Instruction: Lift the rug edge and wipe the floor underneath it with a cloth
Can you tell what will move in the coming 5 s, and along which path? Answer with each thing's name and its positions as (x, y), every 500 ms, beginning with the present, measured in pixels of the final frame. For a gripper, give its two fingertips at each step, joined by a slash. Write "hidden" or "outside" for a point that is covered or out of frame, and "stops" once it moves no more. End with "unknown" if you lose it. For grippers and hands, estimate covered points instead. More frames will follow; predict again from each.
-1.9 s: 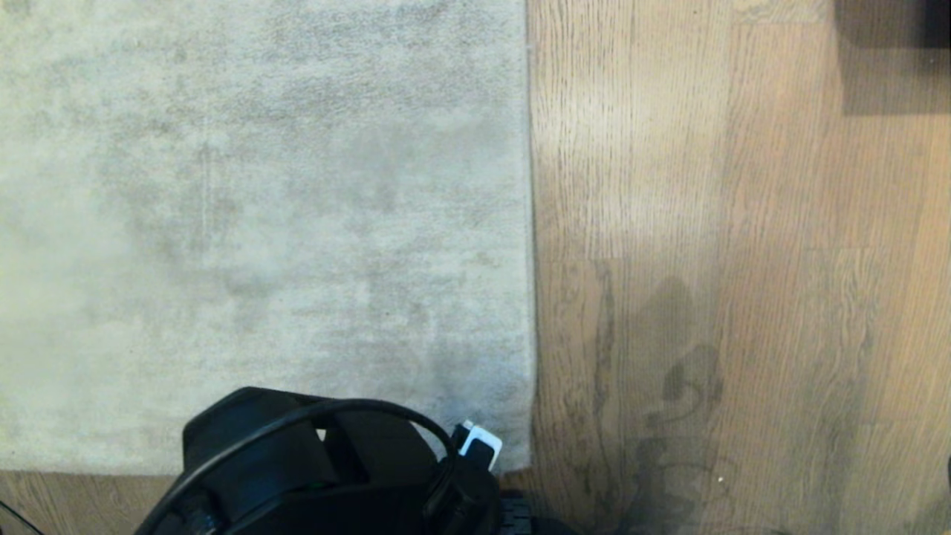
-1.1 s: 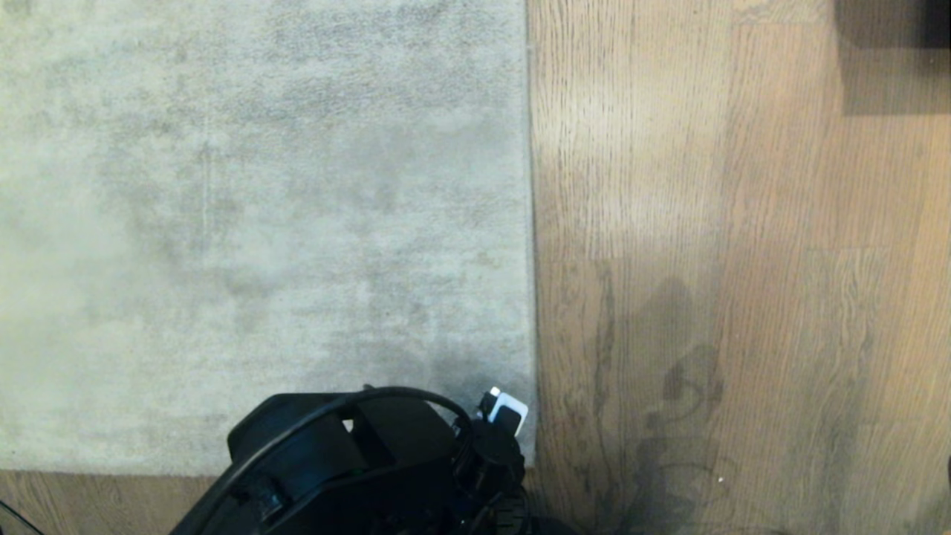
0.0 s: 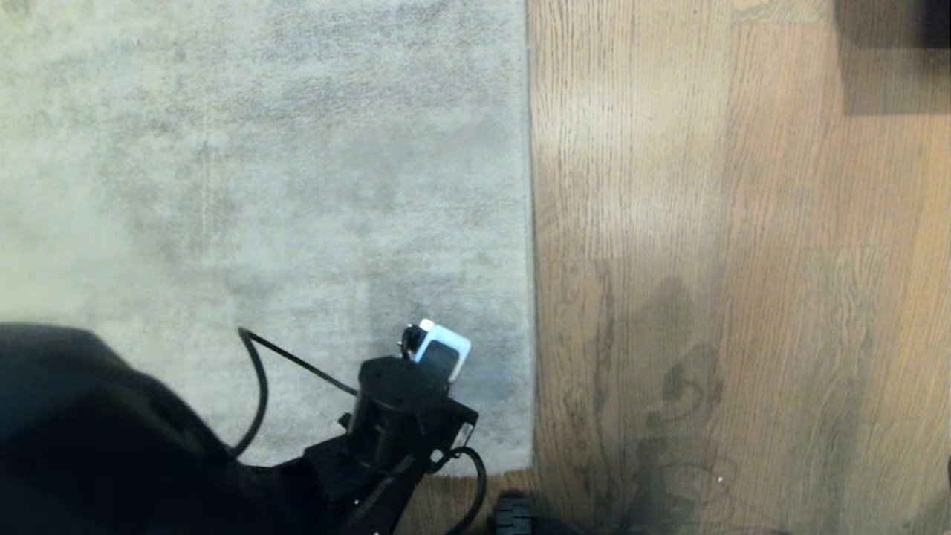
robot's left gripper: (453, 378)/(454, 379) (369, 369)/(371, 369) (267, 377)/(269, 378) (138, 453)/(140, 453) outside outside outside stops

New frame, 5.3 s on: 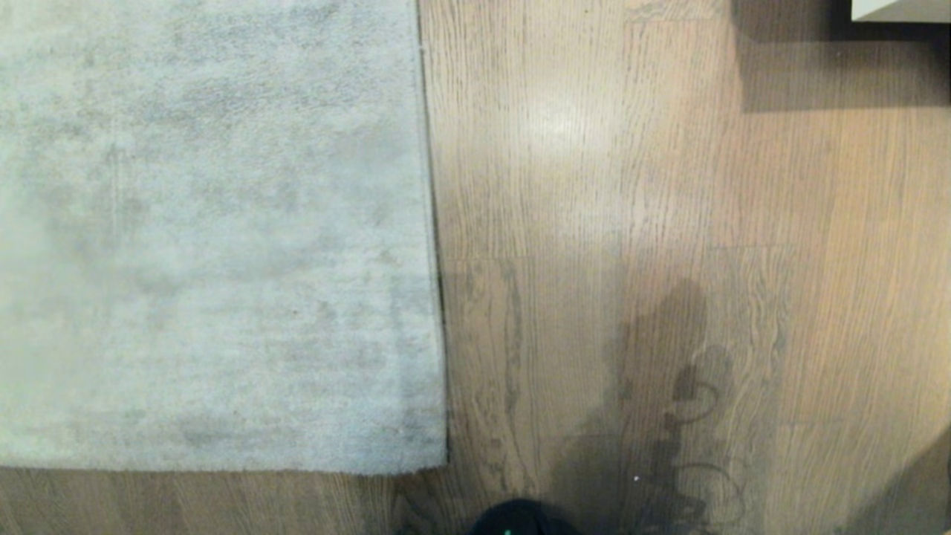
orange and gray cloth: hidden hidden hidden hidden (946, 468) (936, 449) (918, 386) (902, 316) (912, 288) (877, 290) (875, 291)
robot's right gripper: outside outside outside outside outside outside (936, 416)/(946, 419) (906, 343)/(915, 346) (924, 316)/(933, 319) (902, 318)/(942, 333) (893, 323)/outside

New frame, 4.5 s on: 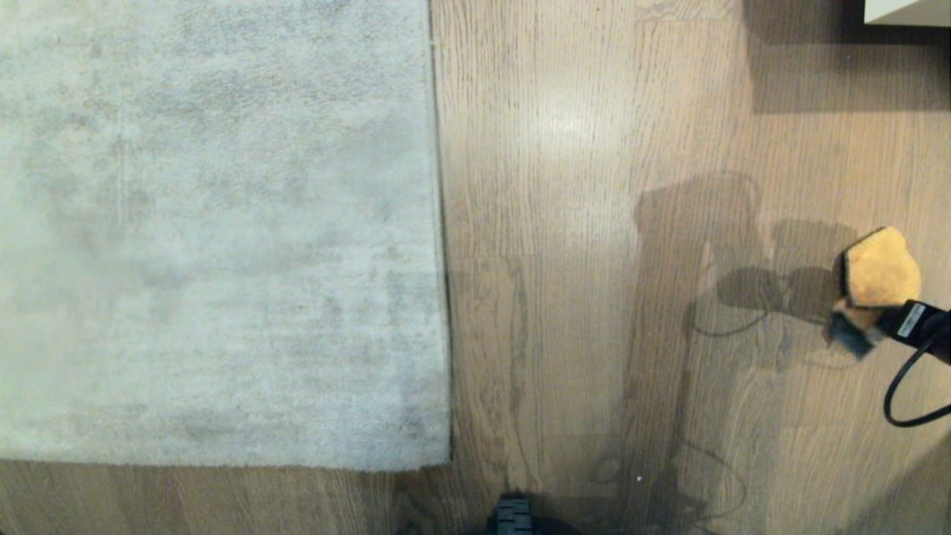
robot's right gripper: (903, 318)/(940, 332) (893, 322)/outside (897, 347)/outside (911, 373)/outside (935, 398)/(937, 398) outside outside outside stops

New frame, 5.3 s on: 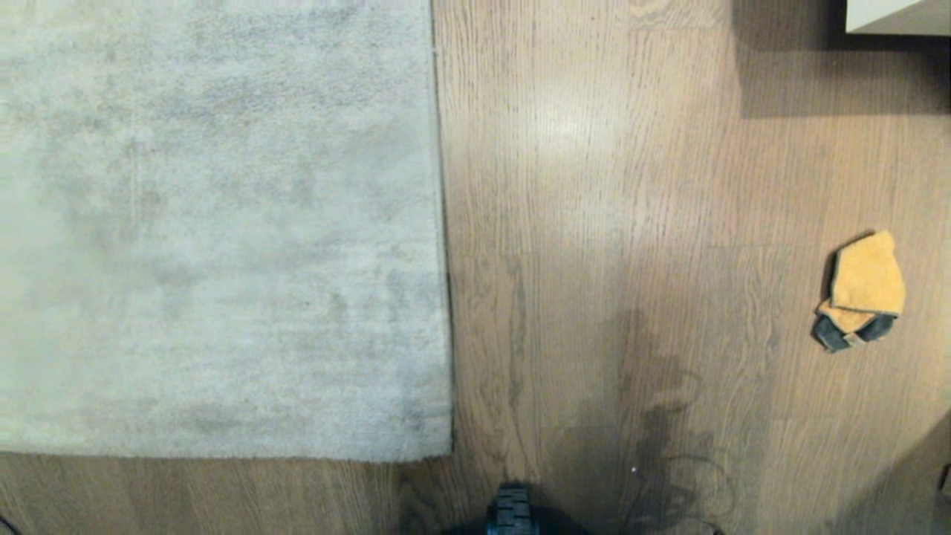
orange and gray cloth: (860, 290) (818, 280) (783, 273) (754, 266) (740, 263) (737, 263) (736, 264) (736, 264) (723, 285) (710, 308) (701, 331)

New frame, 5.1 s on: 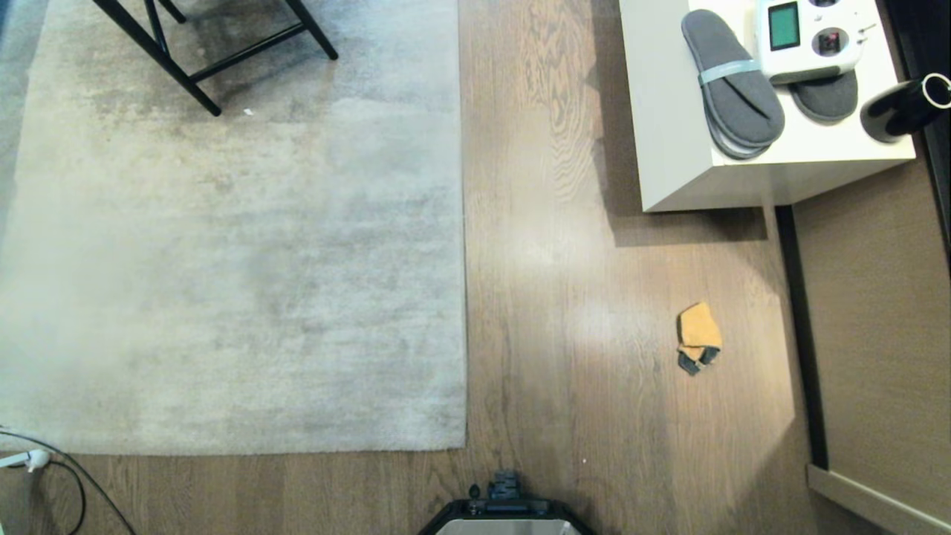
orange and gray cloth: (698, 337) (691, 360) (687, 383) (682, 407) (681, 432) (681, 459) (681, 487) (683, 513) (685, 526) stops

